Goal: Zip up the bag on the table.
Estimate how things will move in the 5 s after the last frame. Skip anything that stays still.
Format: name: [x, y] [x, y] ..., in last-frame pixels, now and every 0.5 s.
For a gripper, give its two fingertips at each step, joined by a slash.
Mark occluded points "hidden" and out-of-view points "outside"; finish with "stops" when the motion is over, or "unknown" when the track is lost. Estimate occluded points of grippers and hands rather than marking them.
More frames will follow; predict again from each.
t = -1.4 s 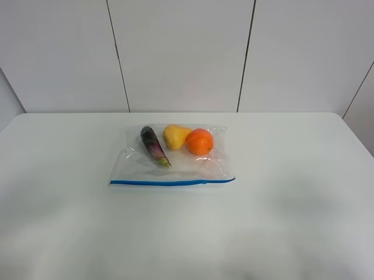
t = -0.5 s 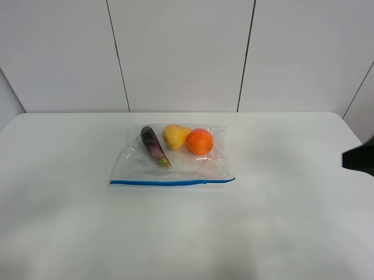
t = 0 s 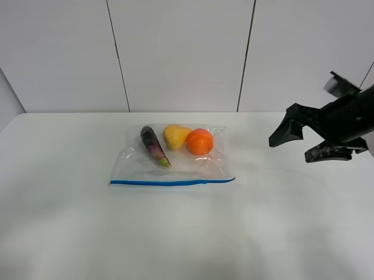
clear zip bag with blue zipper and produce inside: [172, 156] [172, 156] [172, 156] [172, 155] [172, 155] [171, 154] [169, 149] [167, 139] [166, 134] [167, 134] [165, 131]
right gripper: [270, 146]/[306, 160] [249, 156]/[276, 170] [228, 166]/[247, 180] [223, 170]/[236, 182] [222, 173]/[232, 181] [224, 176]/[228, 179] [221, 167]/[223, 169] [219, 149]/[221, 152] [219, 140]/[220, 143] [219, 141]/[221, 143] [217, 138]/[219, 140]

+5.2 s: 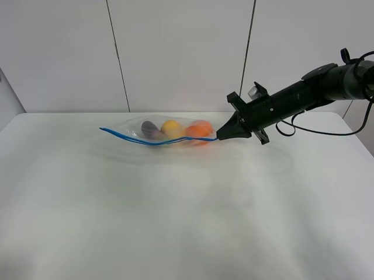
left gripper: outside outside [189, 147]/[167, 116] [198, 150]/[181, 126] [198, 149]/[187, 132] [192, 144]/[186, 135] [186, 139]/[185, 137] [182, 138]/[180, 136] [175, 134]/[173, 132] [155, 125]/[154, 123] [126, 116]/[124, 114]

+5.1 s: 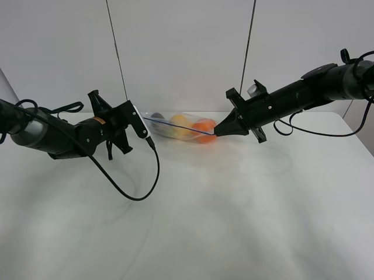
left gripper: [122, 115]/[120, 113] [112, 113]/[110, 111] [106, 113]/[104, 110] [102, 121]/[91, 108] [88, 134]/[77, 115] [66, 150]/[76, 135] [44, 165]/[75, 155] [33, 179]/[74, 174] [13, 200]/[50, 197] [0, 224]/[21, 220] [0, 236]/[9, 232]

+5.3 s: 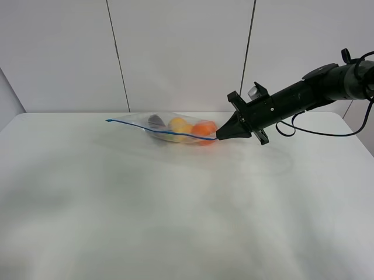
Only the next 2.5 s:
clear zip bag with blue zipper and produce inside: [169, 127] [169, 128] [169, 137] [167, 148] stops
right gripper: [216, 136]/[219, 139] [217, 137]/[219, 139] [219, 138]/[234, 147] [247, 137]/[279, 141] [280, 148]/[319, 146] [294, 160]/[337, 159]

